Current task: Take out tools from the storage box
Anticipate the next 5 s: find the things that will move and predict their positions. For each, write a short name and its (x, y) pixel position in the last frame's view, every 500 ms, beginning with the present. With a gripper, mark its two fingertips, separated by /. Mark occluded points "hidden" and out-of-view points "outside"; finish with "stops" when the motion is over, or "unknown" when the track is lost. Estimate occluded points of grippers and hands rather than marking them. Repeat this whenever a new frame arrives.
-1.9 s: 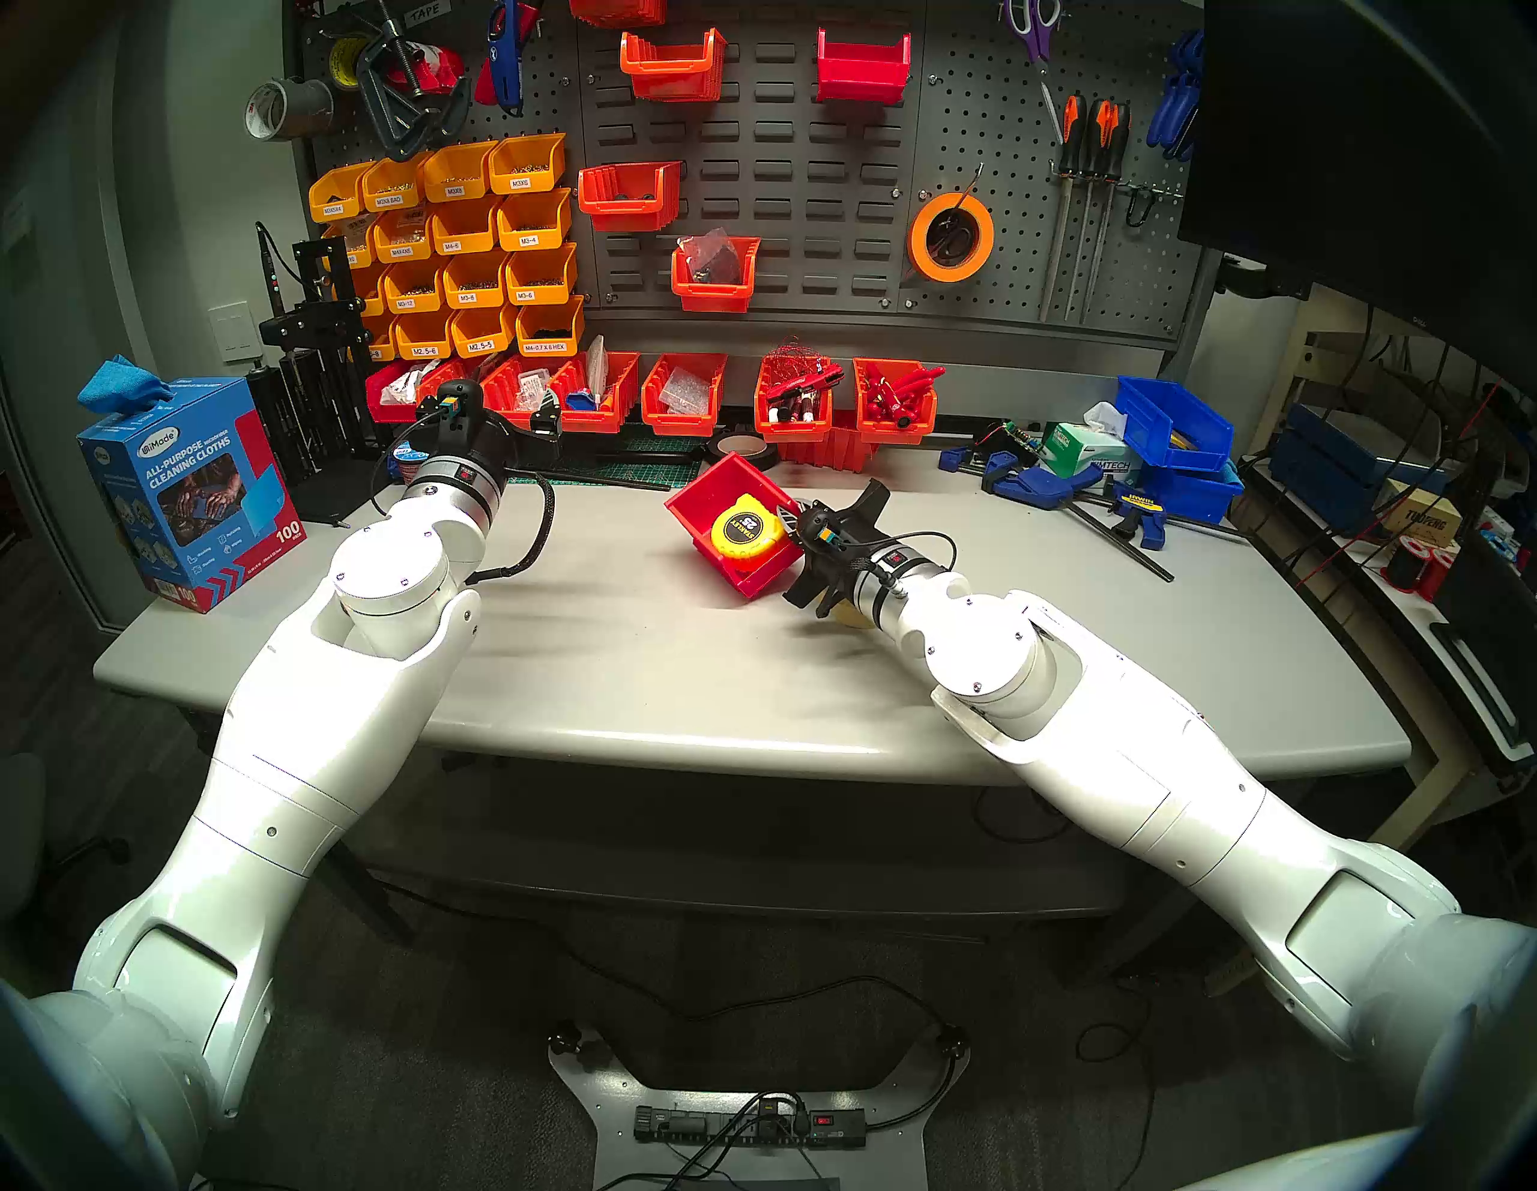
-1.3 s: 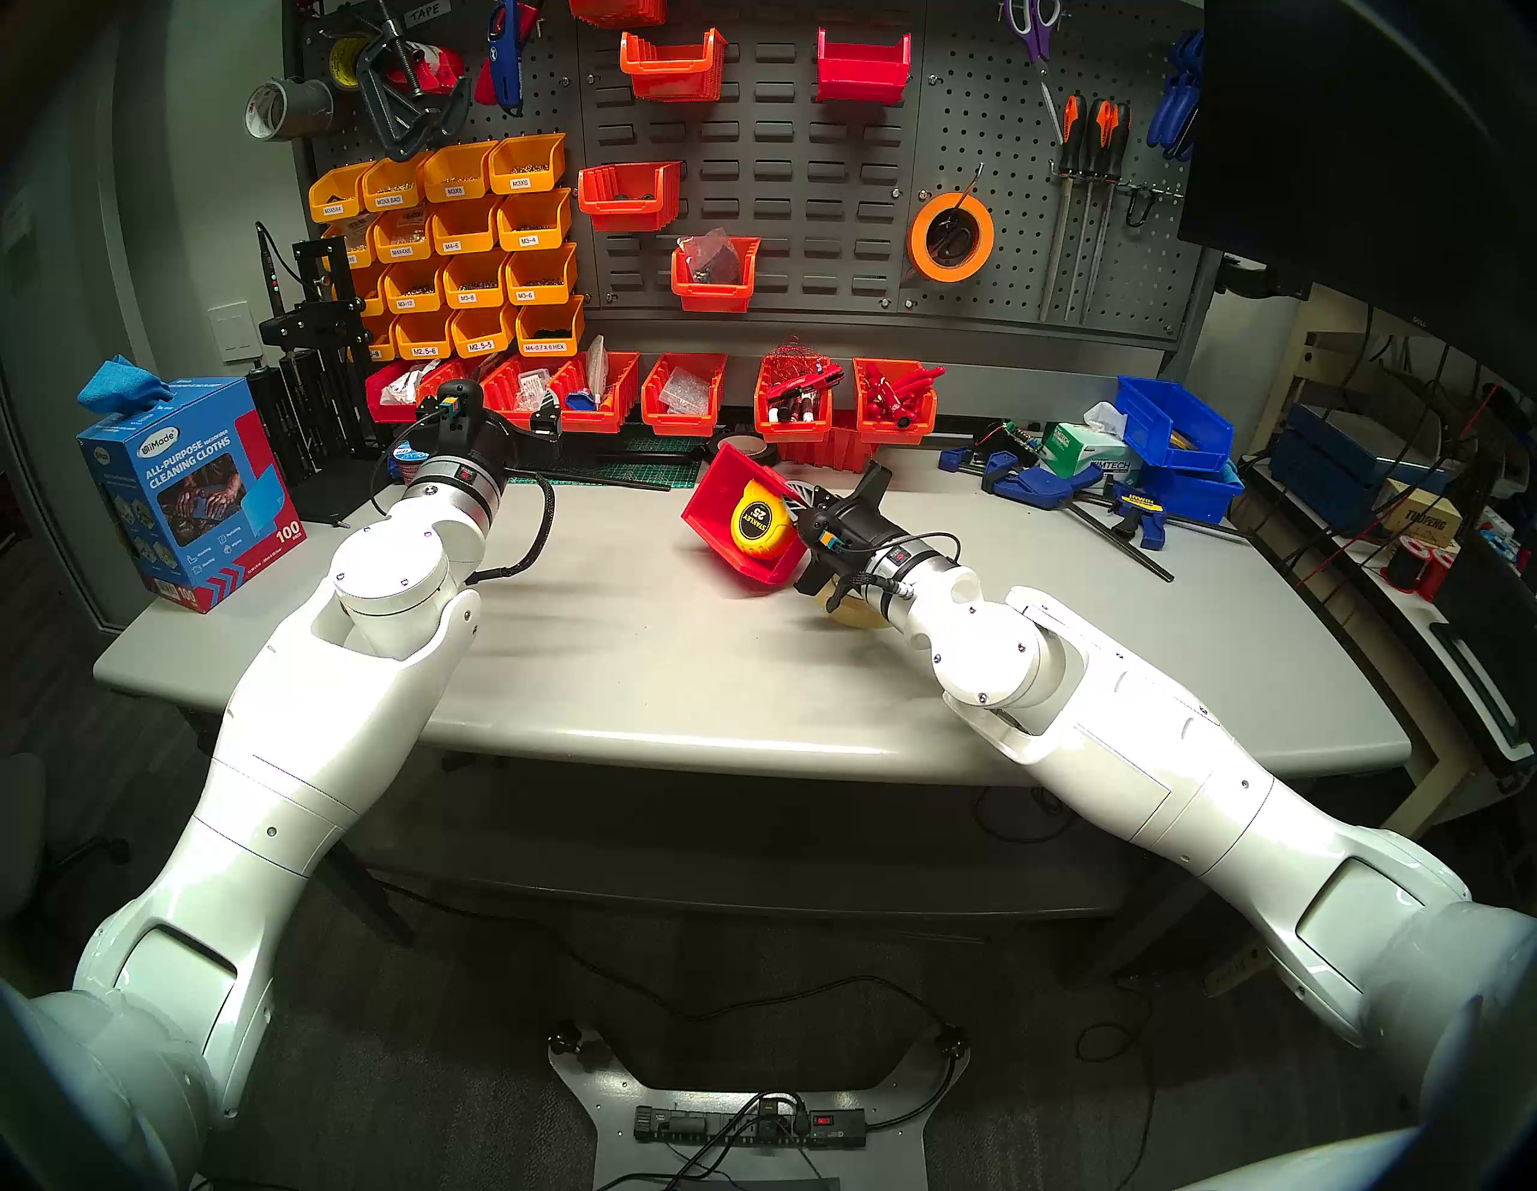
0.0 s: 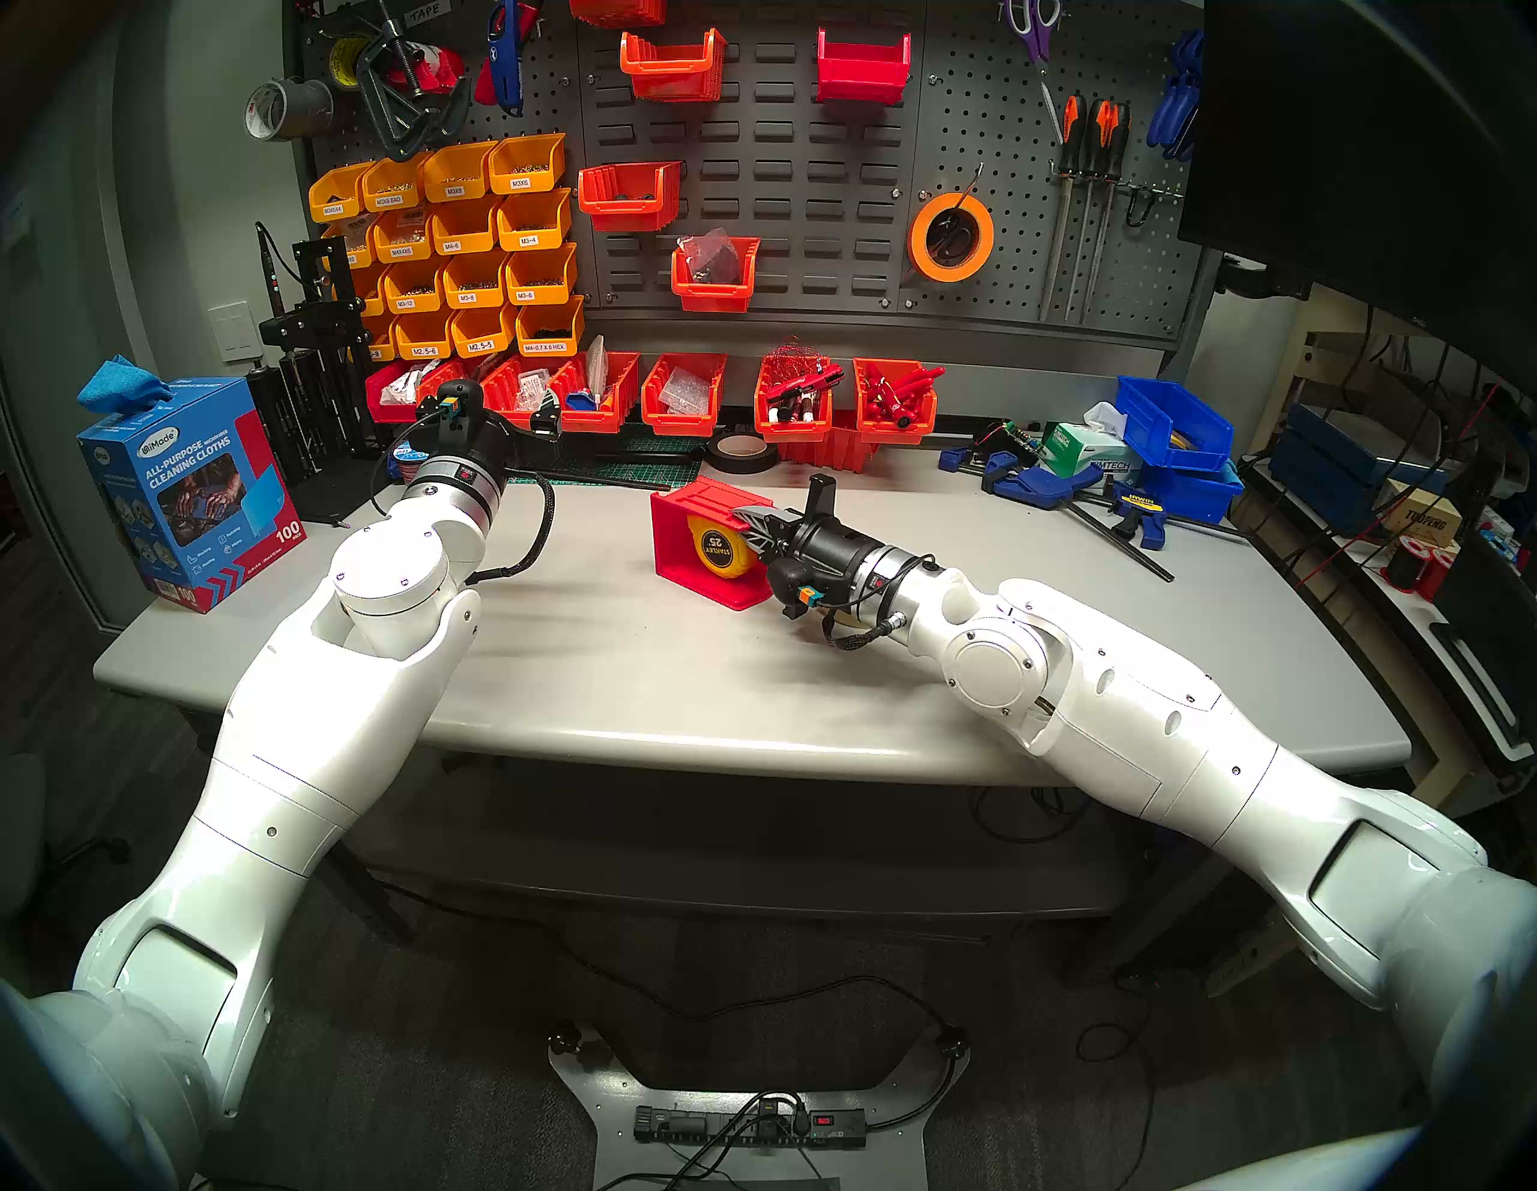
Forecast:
red storage bin: (713, 543) (708, 545) (725, 538) (740, 533) stops
yellow tape measure: (723, 548) (718, 552) (735, 543) (747, 538) (754, 535) stops
robot's left gripper: (463, 397)/(538, 404) (463, 397)/(538, 404) (463, 397)/(538, 404) (474, 396)/(549, 404) (511, 404)/(581, 415) (553, 488)/(613, 505) (584, 504)/(643, 519) (617, 503)/(680, 524) (635, 532)/(696, 557) stops
robot's right gripper: (762, 527)/(762, 529) (762, 529)/(761, 531) (779, 522)/(779, 524) (790, 519)/(790, 521) (794, 518)/(794, 520) (795, 514)/(795, 516) (795, 511)/(795, 513) (797, 506)/(797, 507) (801, 506)/(801, 508) (796, 511)/(796, 513) (788, 513)/(787, 515)

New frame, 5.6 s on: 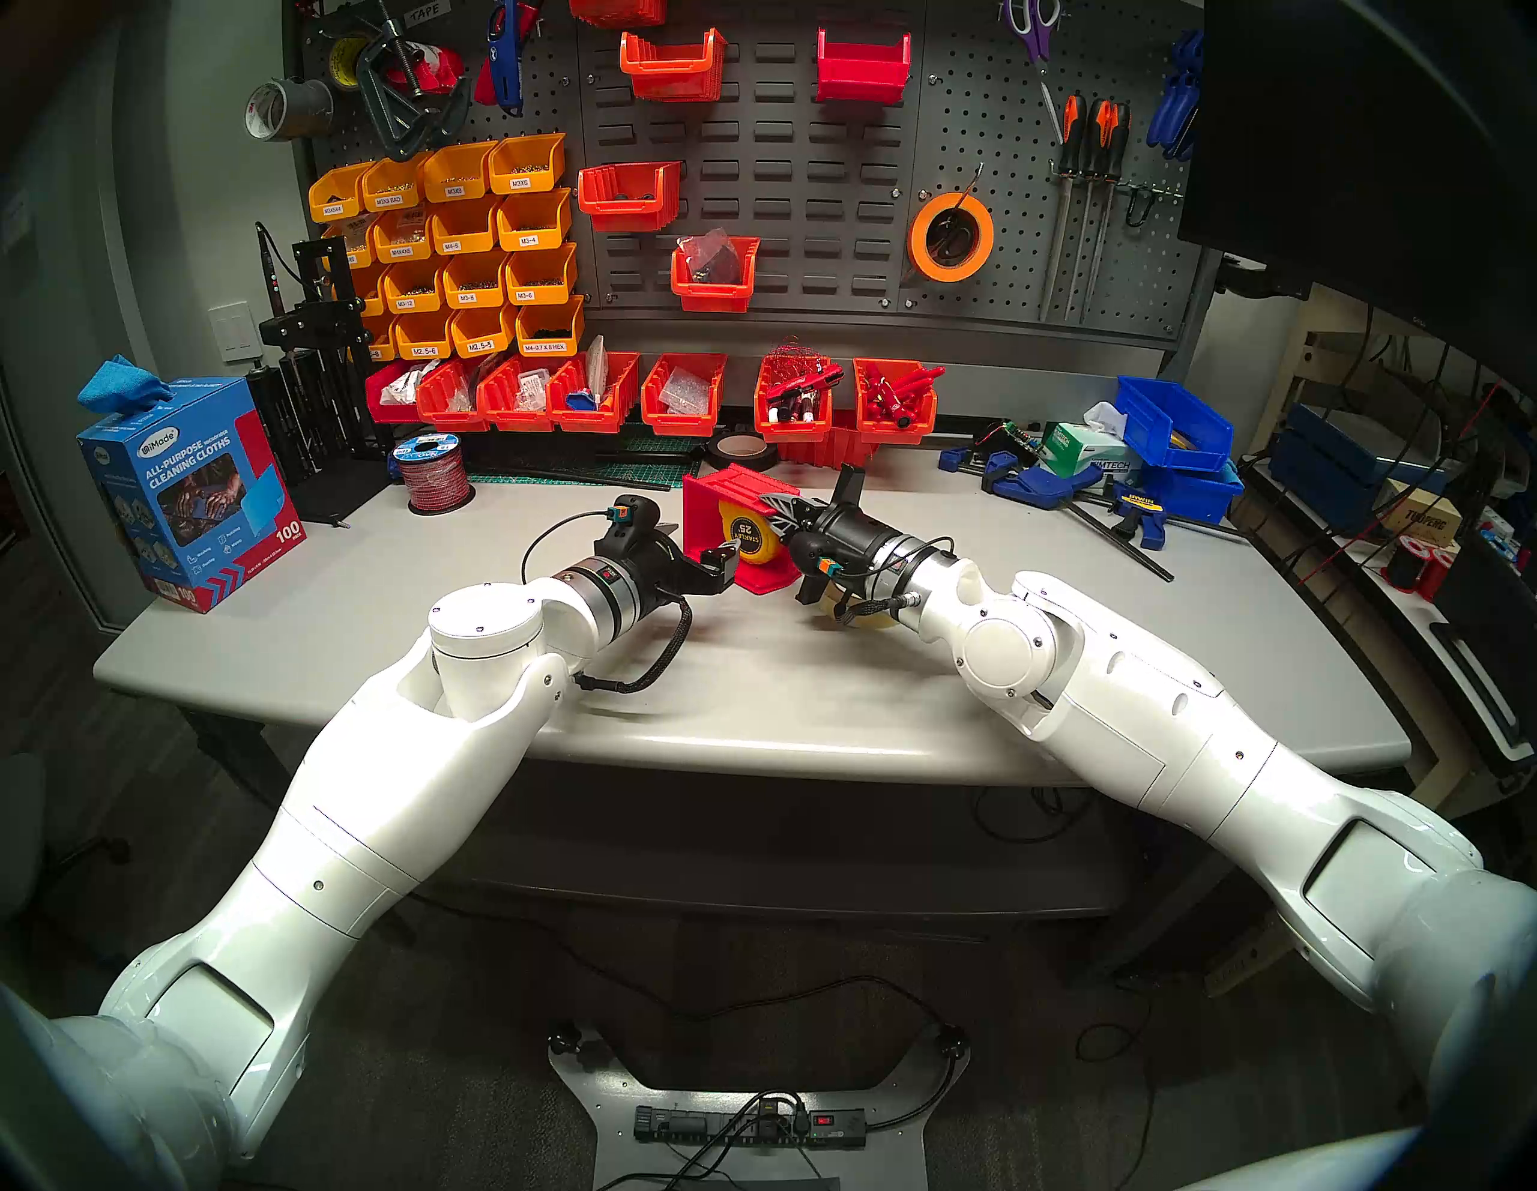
yellow tape measure: (752, 531) (749, 531) (749, 531) (749, 531) (745, 530) (738, 528) (735, 528) (734, 528) (725, 526) (706, 520) (686, 502)
robot's left gripper: (659, 532)/(720, 549) (695, 538)/(756, 562) (685, 545)/(746, 569) (690, 536)/(751, 560) (696, 538)/(756, 561) (697, 525)/(756, 545) (699, 521)/(758, 540) (702, 521)/(753, 537) (703, 525)/(741, 536) (683, 533)/(722, 544) (662, 518)/(702, 527)

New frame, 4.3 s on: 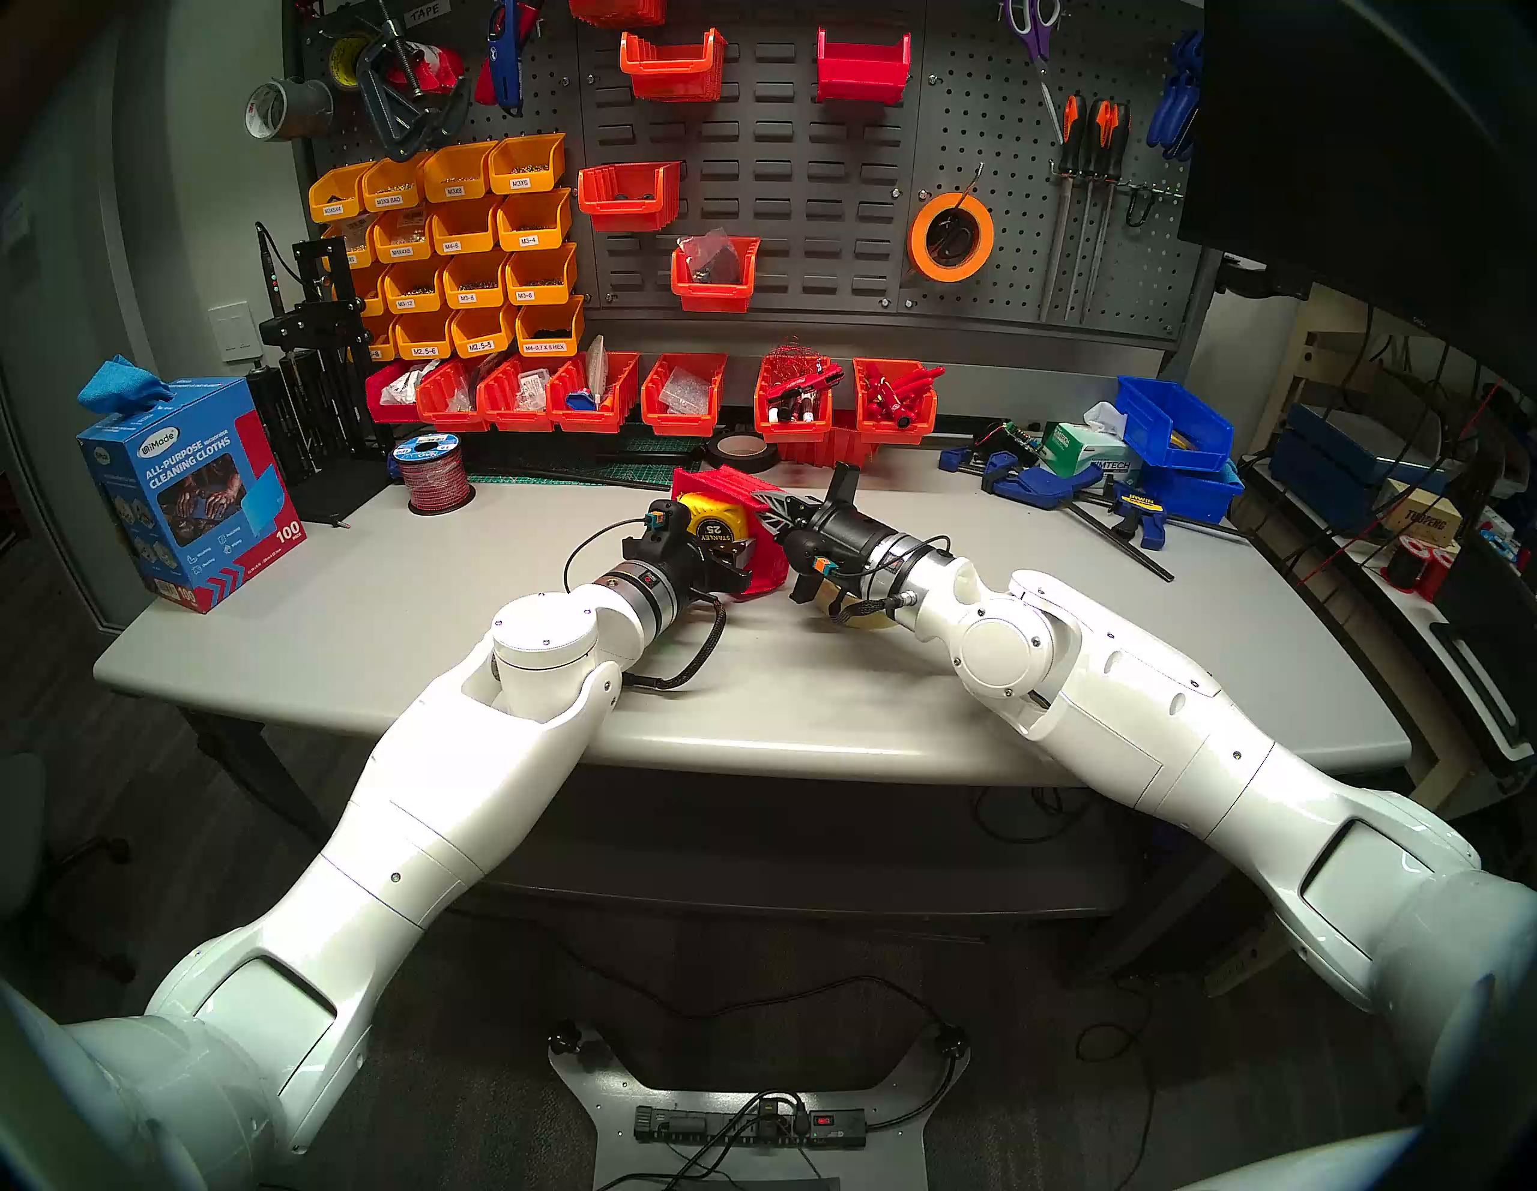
yellow tape measure: (713, 523) (694, 514) (675, 484) (655, 455) (628, 448) (589, 474) (577, 483) (584, 484) (589, 502) (567, 517) (555, 530)
robot's left gripper: (693, 531)/(731, 542) (669, 527)/(708, 536) (657, 513)/(697, 521) (640, 477)/(679, 482) (596, 447)/(636, 452) (551, 465)/(588, 480) (528, 498)/(561, 518) (551, 484)/(581, 509) (553, 495)/(575, 526) (540, 504)/(550, 541) (525, 504)/(526, 543)

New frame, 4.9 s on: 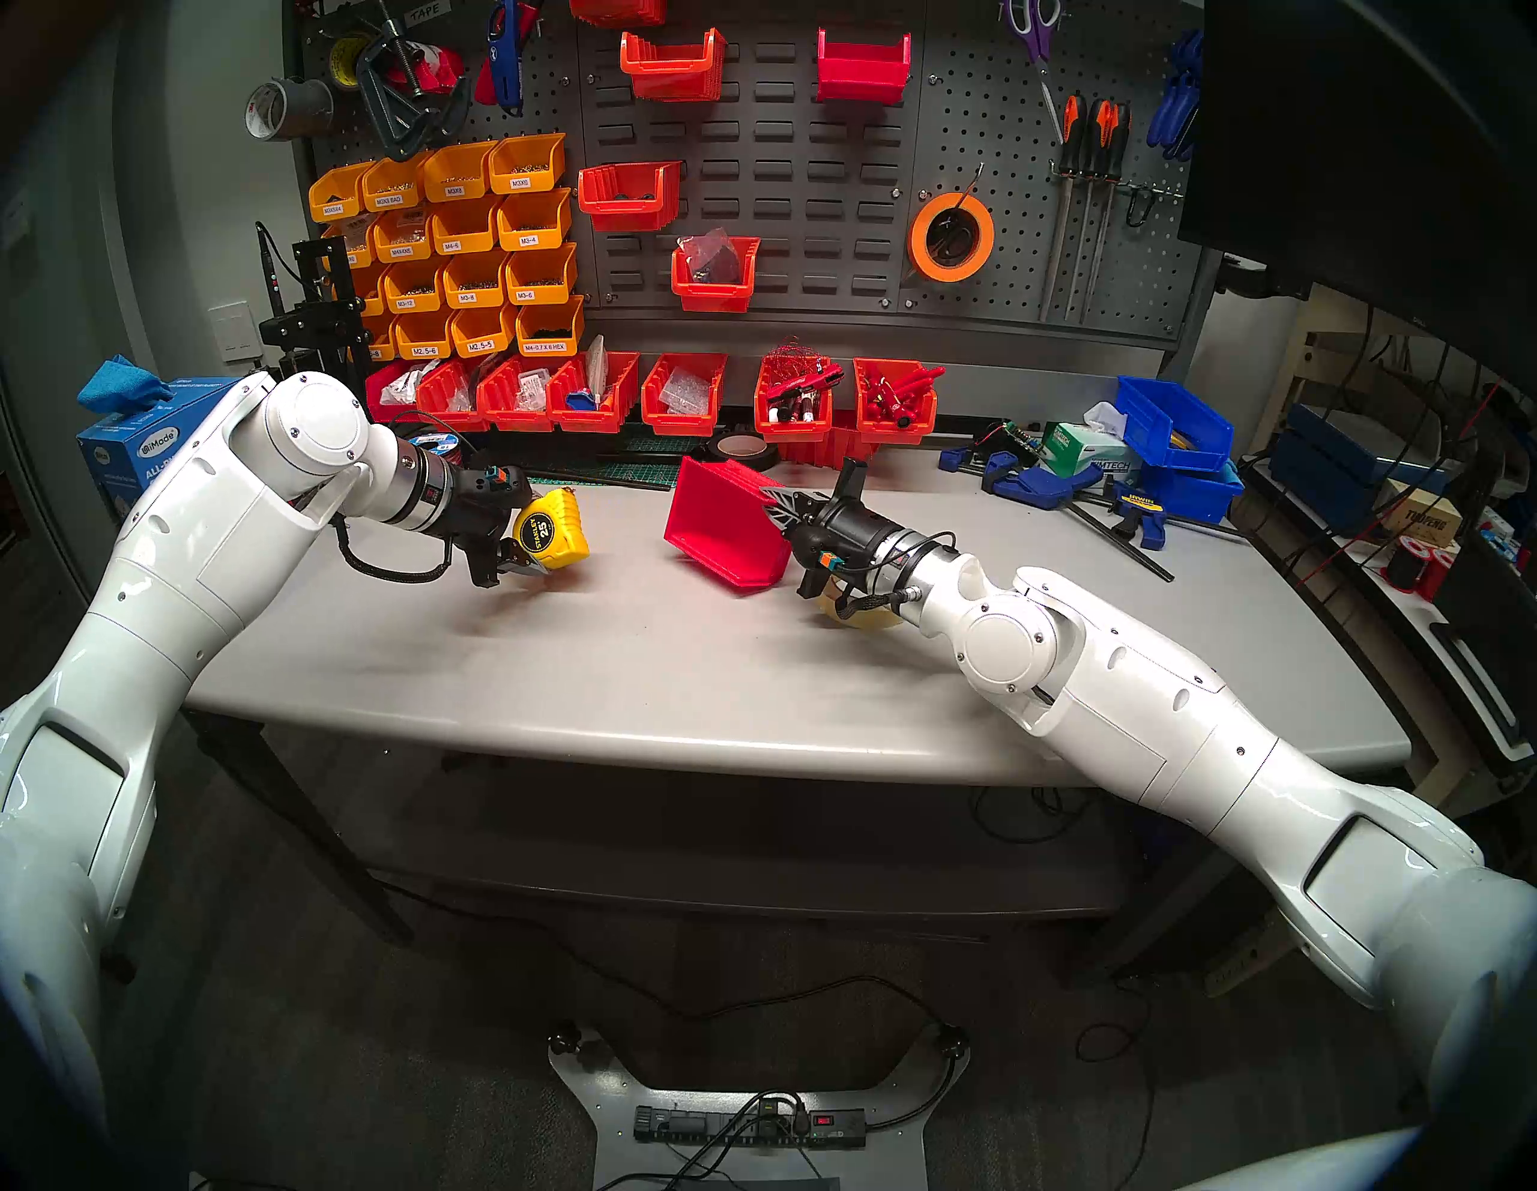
red storage bin: (728, 521) (728, 521) (728, 521) (720, 521) (708, 520) (696, 519) (723, 423) (843, 367) (949, 411) (983, 475) (1006, 528)
yellow tape measure: (550, 531) (576, 529) stops
robot's left gripper: (526, 506)/(528, 545) (537, 491)/(528, 556) (555, 452)/(546, 519) (584, 339)/(610, 397) (538, 307)/(588, 344) (504, 322)/(564, 340) (471, 317)/(539, 322) (434, 323)/(506, 318) (421, 327)/(495, 318) stops
robot's right gripper: (790, 506)/(789, 508) (789, 506)/(789, 508) (789, 506)/(788, 508) (788, 506)/(788, 508) (781, 506)/(780, 508) (762, 504)/(761, 506) (795, 423)/(794, 425) (904, 382)/(903, 383) (1004, 431)/(1002, 431) (1045, 488)/(1042, 489) (1055, 537)/(1053, 538)

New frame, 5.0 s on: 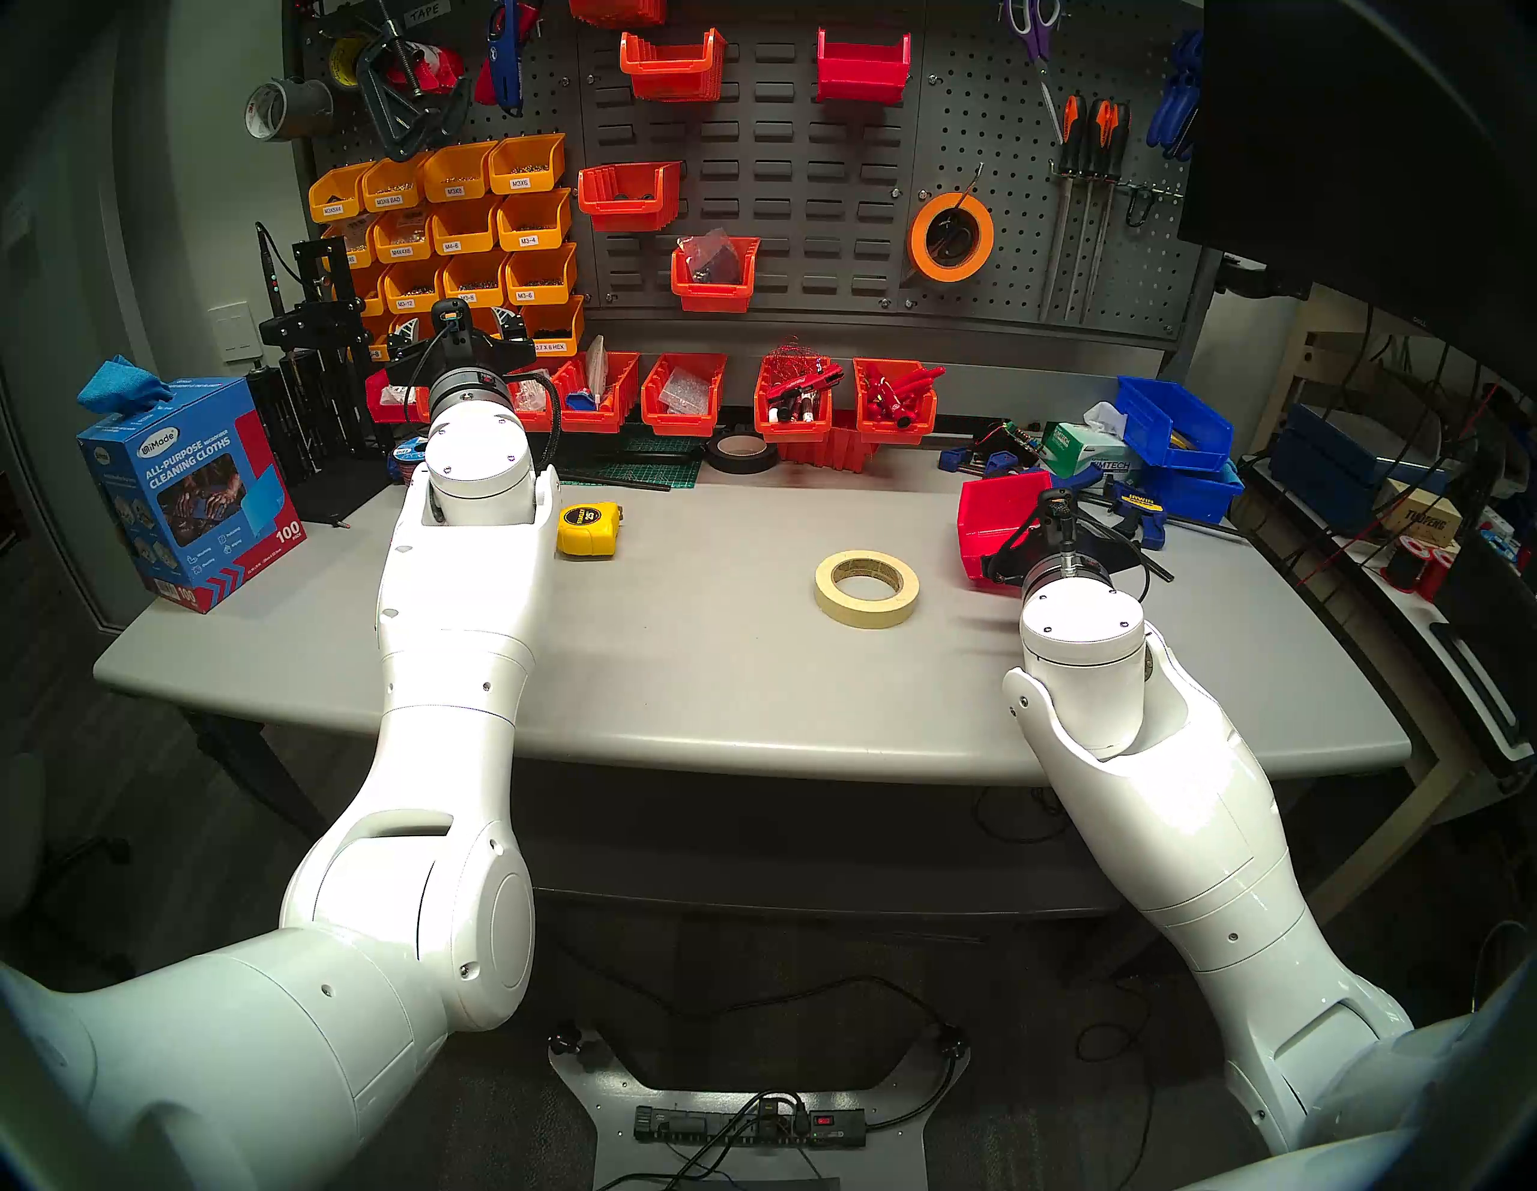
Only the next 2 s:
robot's right gripper: (1055, 537)/(1053, 538) (1097, 534)/(1021, 540) (1119, 480)/(1039, 487) (1088, 369)/(1002, 382) (1015, 298)/(929, 313)

